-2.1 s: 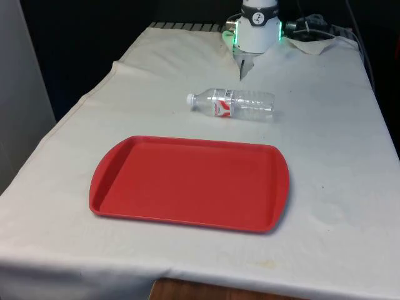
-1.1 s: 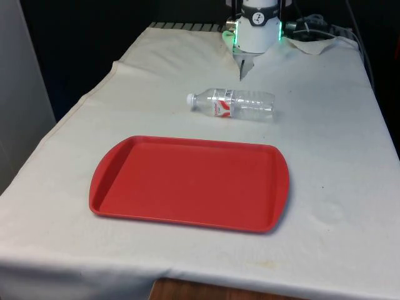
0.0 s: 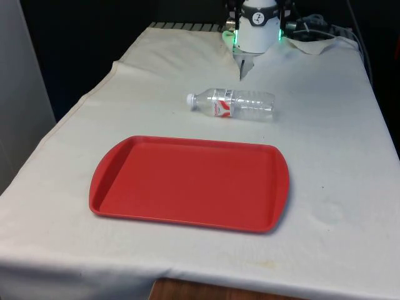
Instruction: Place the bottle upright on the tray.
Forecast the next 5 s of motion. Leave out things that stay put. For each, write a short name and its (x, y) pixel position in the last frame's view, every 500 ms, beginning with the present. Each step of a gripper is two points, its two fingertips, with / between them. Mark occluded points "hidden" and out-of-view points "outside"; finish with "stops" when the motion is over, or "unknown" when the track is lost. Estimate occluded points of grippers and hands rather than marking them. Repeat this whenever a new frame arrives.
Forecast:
black two-finger gripper: (237, 29)/(283, 29) (236, 44)/(280, 44) (236, 59)/(277, 59) (235, 69)/(277, 70) (235, 76)/(275, 78) (231, 77)/(270, 78) (213, 78)/(250, 79) (203, 78)/(240, 80) (202, 78)/(239, 81) stops

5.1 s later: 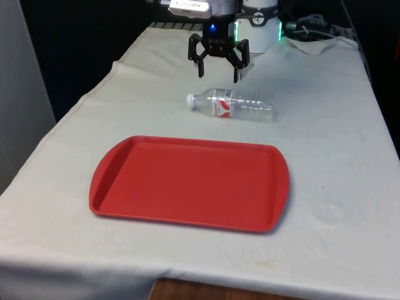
black two-finger gripper: (201, 77)/(236, 82) (201, 77)/(235, 82) (201, 76)/(234, 84) (202, 76)/(233, 85) (203, 76)/(231, 87) (204, 76)/(230, 87) (204, 76)/(229, 88) (205, 75)/(228, 89) (206, 75)/(226, 89) (208, 74)/(225, 89) (209, 74)/(223, 90)

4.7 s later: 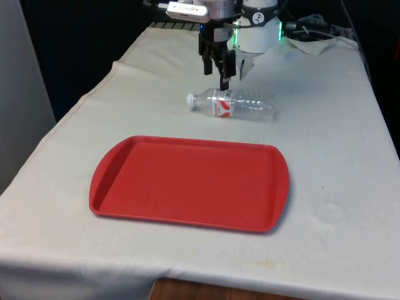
black two-finger gripper: (208, 74)/(224, 89) (209, 74)/(222, 90) (211, 73)/(221, 90) (212, 73)/(219, 90) (214, 73)/(218, 91) (215, 73)/(216, 91) (217, 73)/(214, 91) (218, 74)/(213, 91) (219, 74)/(212, 91) stops

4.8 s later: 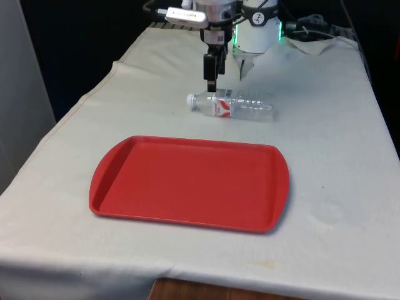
black two-finger gripper: (221, 74)/(212, 91) (223, 74)/(214, 91) (226, 75)/(215, 92) (228, 75)/(217, 92) (227, 76)/(219, 91) (231, 76)/(223, 92) (231, 80)/(227, 96) (232, 84)/(230, 100) (233, 87)/(233, 103) (235, 89)/(231, 106) (236, 91)/(231, 108)

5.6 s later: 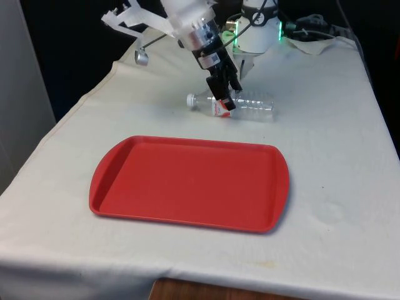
clear plastic water bottle: (233, 104) (233, 104) (233, 104) (233, 104) (233, 104) (233, 104) (233, 104) (233, 104) (232, 103) (231, 100) (233, 87)
black two-finger gripper: (239, 91)/(232, 109) (235, 90)/(228, 109) (228, 92)/(222, 112) (223, 93)/(218, 115) (221, 93)/(216, 114) (222, 92)/(217, 113) (221, 94)/(217, 115) (220, 95)/(216, 115) (220, 99)/(219, 112) (221, 99)/(219, 107) (222, 86)/(221, 95)

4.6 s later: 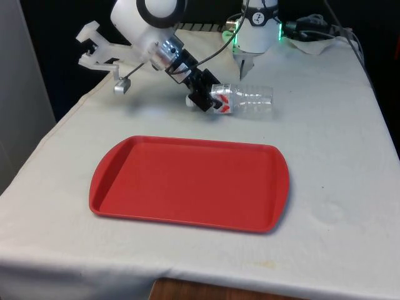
clear plastic water bottle: (231, 99) (234, 84) (234, 78) (233, 81) (233, 74) (233, 61) (231, 51) (229, 48) (224, 50) (219, 54) (213, 58)
black two-finger gripper: (221, 99)/(219, 106) (223, 83)/(222, 92) (223, 77)/(222, 85) (221, 79)/(220, 88) (221, 71)/(220, 81) (220, 59)/(220, 69) (218, 49)/(217, 58) (215, 44)/(214, 53) (210, 46)/(209, 55) (204, 49)/(203, 59) (199, 52)/(198, 61)

